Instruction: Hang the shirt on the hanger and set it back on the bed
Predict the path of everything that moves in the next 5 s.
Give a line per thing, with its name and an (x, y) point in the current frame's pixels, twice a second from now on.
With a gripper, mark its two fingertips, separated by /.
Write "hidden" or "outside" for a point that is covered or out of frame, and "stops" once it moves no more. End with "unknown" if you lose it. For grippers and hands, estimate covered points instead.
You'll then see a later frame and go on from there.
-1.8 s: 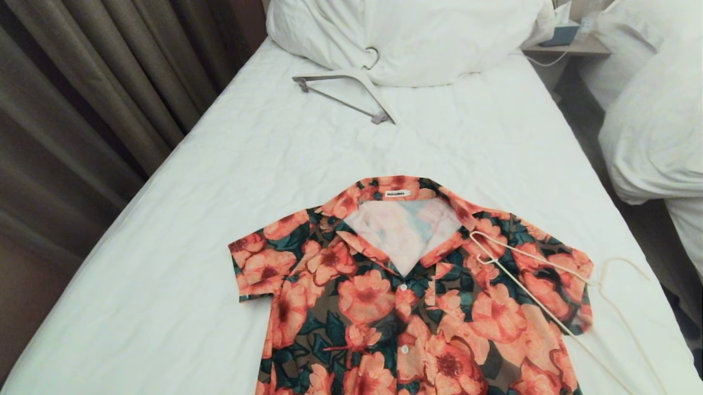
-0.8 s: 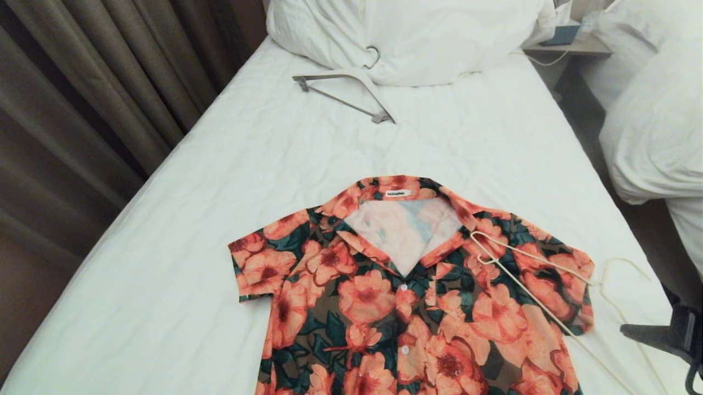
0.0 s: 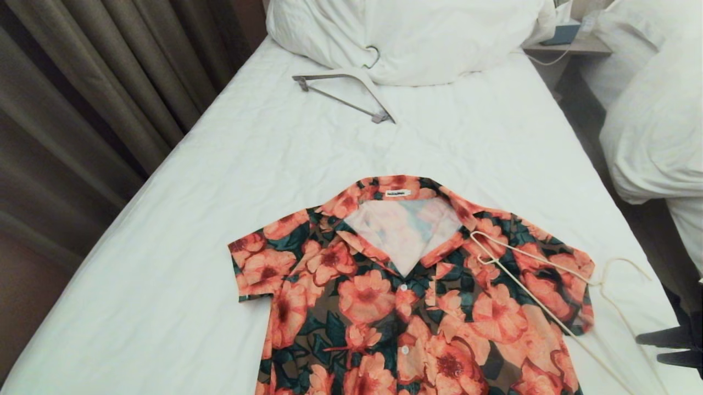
thin cream hanger: (578, 312) (578, 312) (578, 312) (578, 313) (579, 312) (590, 301) (573, 283) (551, 263) (548, 244) (557, 231) (562, 225)
robot's left gripper: outside outside outside outside outside outside outside outside outside outside (222, 313)/(223, 313)
robot's right gripper: (633, 336)/(653, 352) (629, 321)/(637, 335) (612, 320)/(608, 331) (597, 322)/(592, 329) (596, 323)/(596, 324) (611, 309)/(610, 309) (598, 300)/(597, 299) (570, 279)/(569, 277) (573, 271)/(572, 268) (587, 247)/(587, 245) (592, 238)/(592, 235)

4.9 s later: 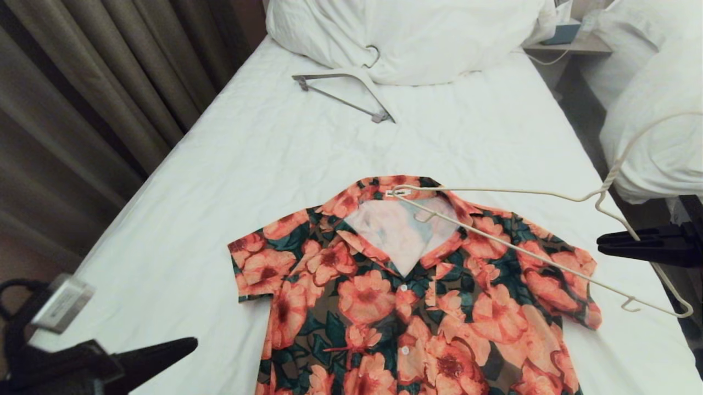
thin cream hanger: (562, 226) (562, 222) (562, 220) (561, 221) (560, 223) (557, 227) (550, 236) (516, 244) (487, 238) (478, 234) (463, 226)
robot's left gripper: (191, 343)/(192, 344) (286, 248)/(287, 248) (297, 228)/(314, 224) (318, 227)/(346, 219) (334, 227)/(362, 218) (361, 219)/(362, 218) (346, 206)/(347, 206) (355, 192)/(356, 192) (387, 185)/(389, 185) (443, 205)/(444, 205) (479, 218)/(481, 218)
robot's right gripper: (592, 241)/(591, 239) (591, 232)/(591, 229) (587, 233)/(587, 230) (585, 234)/(585, 232) (583, 233)/(583, 231) (582, 236)/(582, 234) (573, 249)/(573, 247) (542, 257)/(541, 255) (511, 249)/(511, 247) (504, 242)/(503, 240) (488, 236)/(488, 234)

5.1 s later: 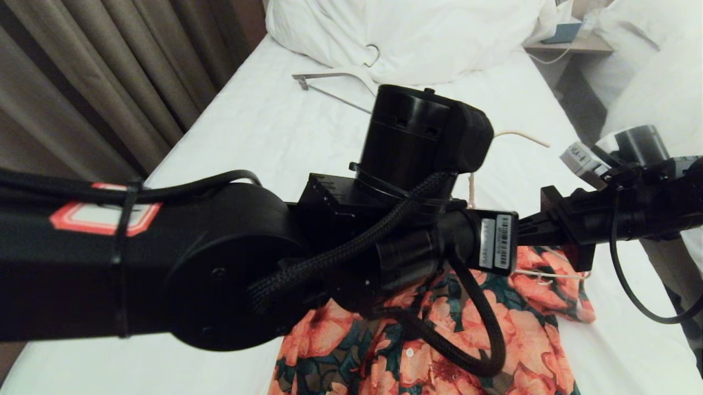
thin cream hanger: (461, 225) (454, 234) (439, 241) (435, 246) (429, 249) (425, 253) (420, 259) stops
robot's left gripper: (486, 224)/(487, 225) (501, 235)/(503, 235) (487, 257)/(520, 269) (469, 285)/(538, 325) (454, 301)/(533, 363) (466, 343)/outside (486, 292)/(575, 363) (479, 291)/(560, 354) (442, 307)/(511, 364) (412, 326)/(480, 387) (358, 365)/outside
robot's right gripper: (486, 237)/(486, 235) (477, 249)/(476, 247) (464, 246)/(463, 244) (462, 244)/(461, 241) (461, 245)/(460, 243) (457, 251)/(456, 249) (448, 264)/(447, 262) (444, 270)/(443, 268) stops

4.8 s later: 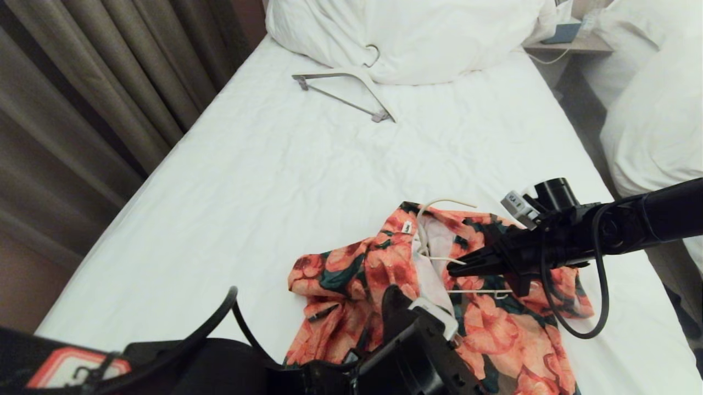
thin cream hanger: (420, 263) (418, 263) (417, 263) (417, 264) (415, 266) (413, 267) (412, 269) (412, 269) (413, 278) (413, 278) (405, 266)
robot's left gripper: (378, 358)/outside (343, 362)/outside (310, 319)/(311, 319) (302, 276)/(314, 283) (321, 256)/(355, 280) (340, 244)/(380, 273) (351, 249)/(392, 282) (365, 252)/(398, 279) (386, 268)/(390, 272) (383, 262)/(388, 265) (380, 246)/(384, 250)
robot's right gripper: (442, 272)/(441, 270) (442, 271)/(441, 269) (440, 269)/(440, 267) (440, 270)/(440, 268) (436, 273)/(435, 271) (433, 275)/(432, 273) (431, 277)/(430, 275) (430, 277)/(430, 275) (430, 273)/(430, 271) (433, 268)/(433, 266) (455, 279)/(442, 251)

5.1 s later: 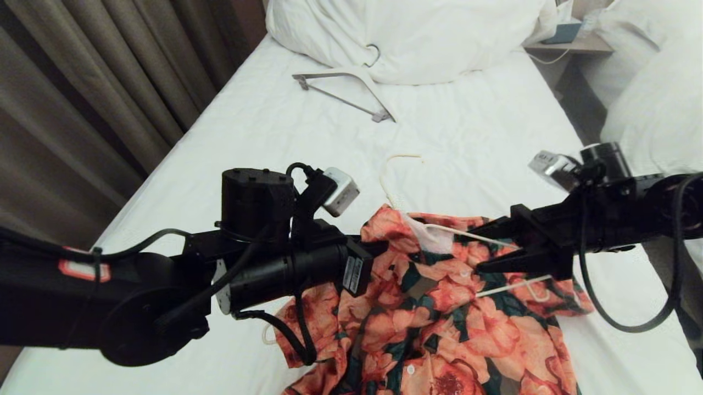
floral short-sleeved shirt: (426, 309) (419, 302) (416, 295) (411, 287) (400, 279) (394, 275) (389, 273) (386, 271) (383, 270) (383, 271) (395, 292)
thin cream hanger: (402, 261) (369, 232) (365, 215) (361, 199) (353, 180) (348, 172) (343, 166) (340, 163) (337, 161) (337, 165) (356, 213)
robot's left gripper: (379, 241)/(384, 244) (370, 218)/(374, 219) (369, 200)/(372, 202) (367, 185)/(371, 187) (357, 165)/(361, 166) (350, 156)/(353, 157) (347, 153)/(351, 154) (344, 149)/(348, 150) (342, 146)/(346, 147) (340, 145)/(344, 146) (366, 190)/(370, 191)
robot's right gripper: (472, 267)/(455, 238) (546, 167)/(526, 179) (516, 155)/(517, 176) (497, 176)/(505, 194) (461, 228)/(461, 228) (437, 243)/(455, 246) (412, 230)/(440, 234) (401, 227)/(434, 230) (399, 230)/(415, 231) (422, 224)/(422, 224) (450, 212)/(451, 212)

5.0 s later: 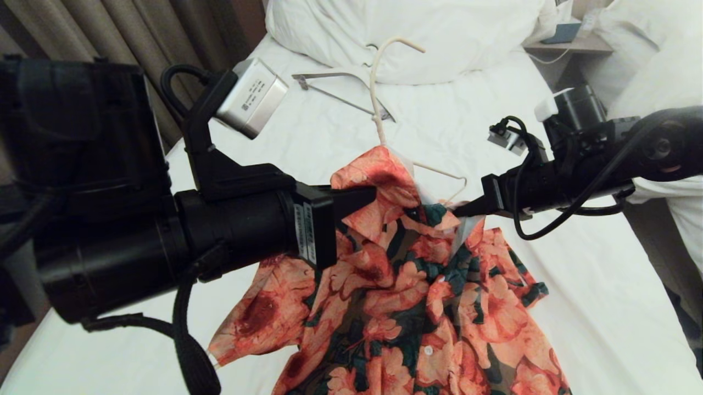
floral short-sleeved shirt: (395, 292) (401, 297) (398, 292) (395, 291) (399, 293) (404, 290) (408, 283) (419, 272) (431, 257) (439, 248) (442, 247)
thin cream hanger: (356, 213) (362, 227) (358, 219) (358, 220) (364, 225) (368, 223) (372, 216) (389, 207) (408, 185) (424, 189) (424, 184)
robot's left gripper: (366, 190)/(370, 191) (379, 211)/(384, 213) (376, 203)/(380, 205) (372, 196)/(376, 197) (380, 210)/(384, 212) (381, 212)/(385, 214) (387, 201)/(392, 202) (407, 183)/(412, 184) (425, 162)/(430, 163) (444, 162)/(448, 162) (442, 158)/(447, 159)
robot's right gripper: (450, 212)/(451, 212) (461, 205)/(462, 205) (466, 197)/(466, 197) (467, 192)/(468, 193) (471, 188)/(471, 188) (479, 175)/(479, 176) (468, 146)/(469, 146) (465, 111)/(466, 111) (454, 85)/(455, 85) (455, 75)/(455, 76) (466, 105)/(467, 106)

